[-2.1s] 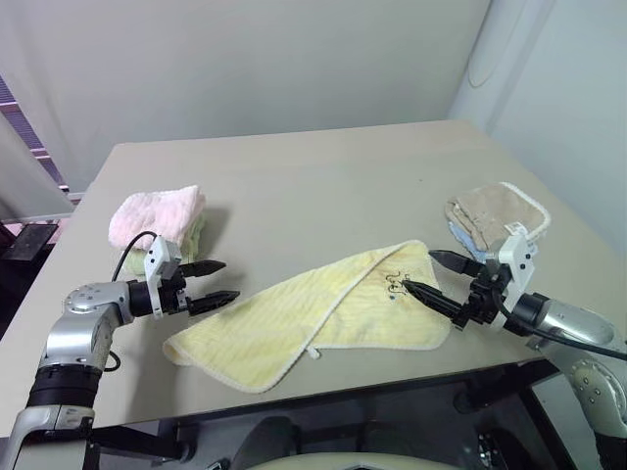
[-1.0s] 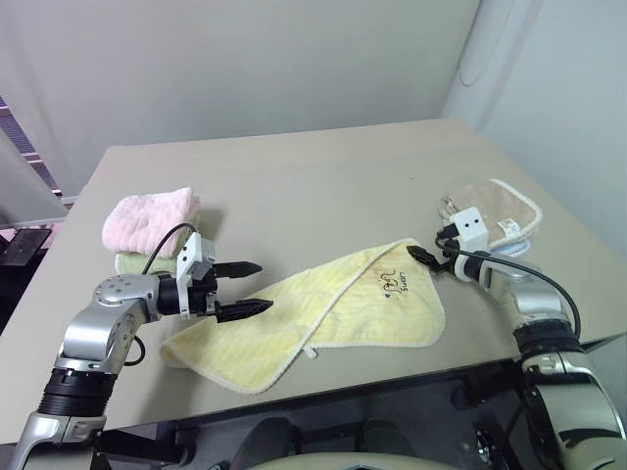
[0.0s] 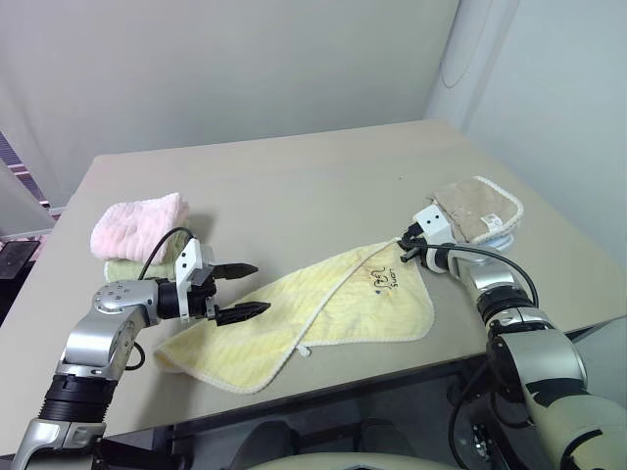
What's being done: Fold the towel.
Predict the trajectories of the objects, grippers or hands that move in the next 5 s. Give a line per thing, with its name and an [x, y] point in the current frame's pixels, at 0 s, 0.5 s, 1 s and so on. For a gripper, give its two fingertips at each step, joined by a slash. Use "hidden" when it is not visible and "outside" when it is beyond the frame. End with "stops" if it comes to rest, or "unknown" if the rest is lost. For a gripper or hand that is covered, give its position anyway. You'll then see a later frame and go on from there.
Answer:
yellow towel: [307, 312] [322, 276] [339, 240] [349, 240] [349, 239] [347, 236] [340, 234] [329, 220] [328, 181] [318, 202] [311, 260]
left gripper: [259, 269]/[271, 305] [270, 257]/[286, 292] [287, 252]/[304, 289] [312, 294]/[317, 336] [327, 303]/[332, 343] [325, 303]/[331, 327] [305, 285]/[308, 291] [252, 183]/[252, 186] [234, 141]/[234, 145] [228, 193]/[230, 197] [197, 244]/[198, 248]
right gripper: [398, 242]/[401, 239] [410, 186]/[413, 183] [424, 134]/[427, 132] [431, 141]/[434, 138] [426, 141]/[429, 138] [420, 139]/[423, 137] [418, 141]/[421, 138] [432, 140]/[435, 137] [433, 125]/[436, 122] [409, 160]/[414, 157] [433, 255]/[438, 252]

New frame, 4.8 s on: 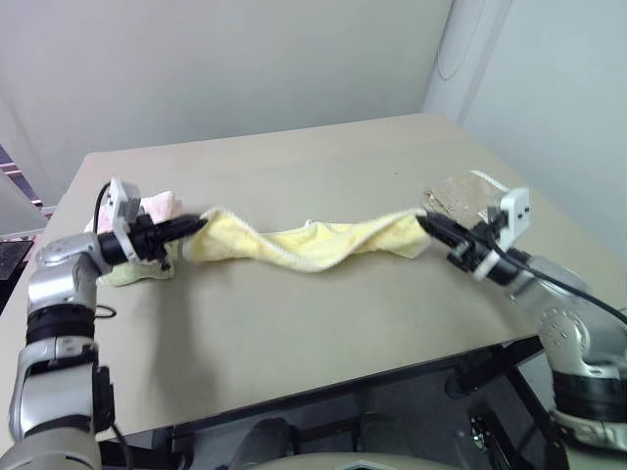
yellow towel: [309, 241] [315, 288] [323, 323] [323, 322] [306, 305] [300, 309] [300, 310] [300, 311] [298, 311] [295, 311] [315, 315]
left gripper: [205, 217]/[207, 221] [184, 285]/[186, 289] [184, 337]/[186, 341] [176, 316]/[178, 320] [185, 273]/[187, 276] [178, 292]/[180, 295] [165, 270]/[176, 284] [169, 253]/[188, 277] [225, 267]/[237, 298] [228, 271]/[240, 301] [217, 279]/[230, 308]
right gripper: [416, 217]/[420, 214] [458, 311]/[463, 307] [482, 362]/[487, 357] [480, 339]/[485, 334] [442, 284]/[446, 281] [419, 280]/[423, 277] [419, 272]/[431, 268] [427, 269]/[438, 270] [444, 327]/[447, 344] [425, 305]/[436, 331] [441, 314]/[447, 328]

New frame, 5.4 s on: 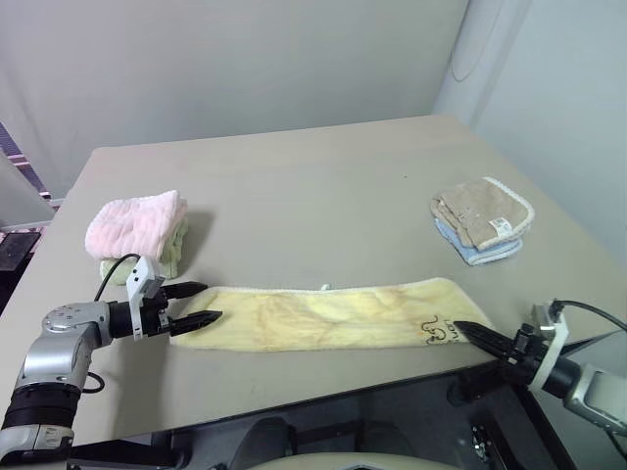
yellow towel: [331, 317] [330, 316] [302, 315] [288, 317] [284, 320] stops
left gripper: [208, 286]/[222, 313] [201, 276]/[217, 299] [204, 267]/[221, 290] [210, 269]/[228, 293] [215, 273]/[232, 296] [212, 273]/[229, 296] [211, 273]/[227, 297] [211, 276]/[226, 301] [210, 278]/[224, 303] [217, 270]/[231, 296] [220, 271]/[235, 297]
right gripper: [454, 322]/[456, 325] [437, 303]/[439, 306] [367, 305]/[369, 307] [327, 326]/[332, 319] [311, 350]/[323, 329] [326, 349]/[330, 326] [337, 337]/[341, 319] [315, 310]/[320, 300] [289, 294]/[294, 271] [312, 296]/[319, 271] [307, 300]/[316, 281]

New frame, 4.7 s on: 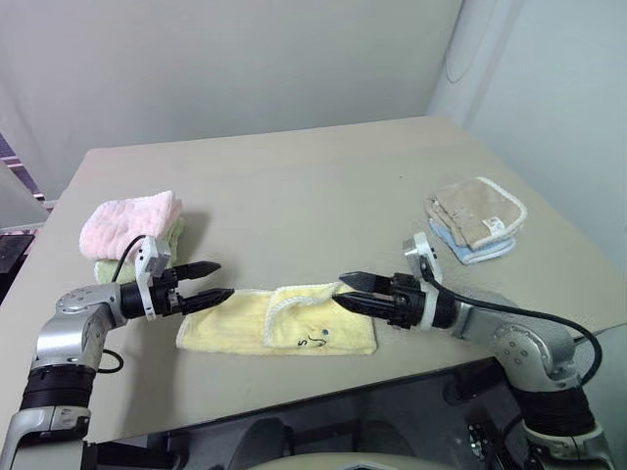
yellow towel: [279, 320] [281, 318] [281, 318] [280, 320] [280, 320] [277, 322] [282, 321] [287, 320] [293, 318] [290, 319] [312, 305]
left gripper: [221, 265]/[235, 291] [219, 274]/[234, 301] [281, 263]/[285, 282] [322, 306]/[322, 309] [319, 300]/[322, 313] [206, 262]/[218, 286] [198, 291]/[209, 304] [207, 306]/[214, 314] [217, 321]/[218, 323] [222, 335]/[223, 337] [266, 275]/[267, 278]
right gripper: [332, 297]/[339, 277] [290, 303]/[301, 283] [326, 275]/[330, 266] [333, 301]/[335, 299] [335, 306]/[337, 304] [322, 290]/[324, 287] [321, 294]/[323, 291] [323, 296]/[324, 293] [324, 299]/[326, 296] [328, 299]/[330, 296] [360, 288]/[362, 285]

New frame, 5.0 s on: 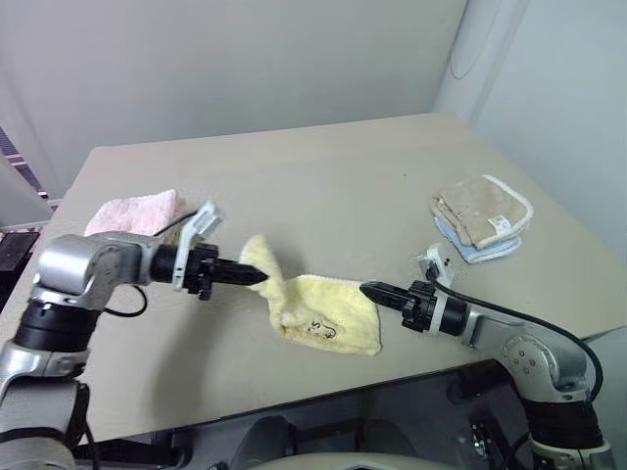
yellow towel: [312, 305] [334, 312] [334, 312] [334, 312] [334, 312] [333, 316] [333, 315] [333, 315] [320, 313] [320, 314] [431, 174]
left gripper: [266, 275]/[267, 278] [335, 318]/[335, 321] [331, 301]/[331, 303] [327, 283]/[327, 286] [328, 286]/[328, 289] [331, 304]/[331, 307] [314, 289]/[319, 304] [280, 281]/[290, 306] [282, 286]/[293, 312] [283, 285]/[294, 312] [290, 277]/[301, 301]
right gripper: [360, 288]/[362, 285] [385, 294]/[388, 291] [369, 282]/[371, 279] [353, 270]/[355, 267] [334, 285]/[336, 282] [336, 309]/[338, 306] [351, 309]/[359, 304] [375, 311]/[386, 311] [334, 316]/[341, 319] [334, 319]/[338, 320] [441, 183]/[443, 187]

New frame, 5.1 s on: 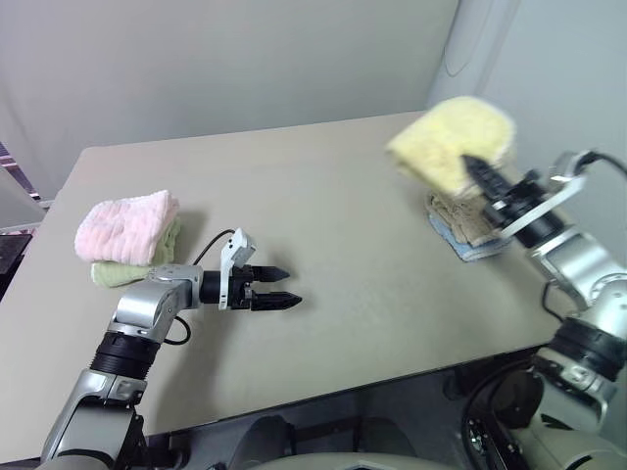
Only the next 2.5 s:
yellow towel: [454, 146] [501, 166] [491, 157] [475, 175] [470, 184] [473, 189]
right gripper: [462, 156]/[464, 161] [505, 170]/[507, 175] [493, 161]/[495, 165] [481, 178]/[482, 191] [480, 186]/[481, 211] [487, 211]/[488, 237]

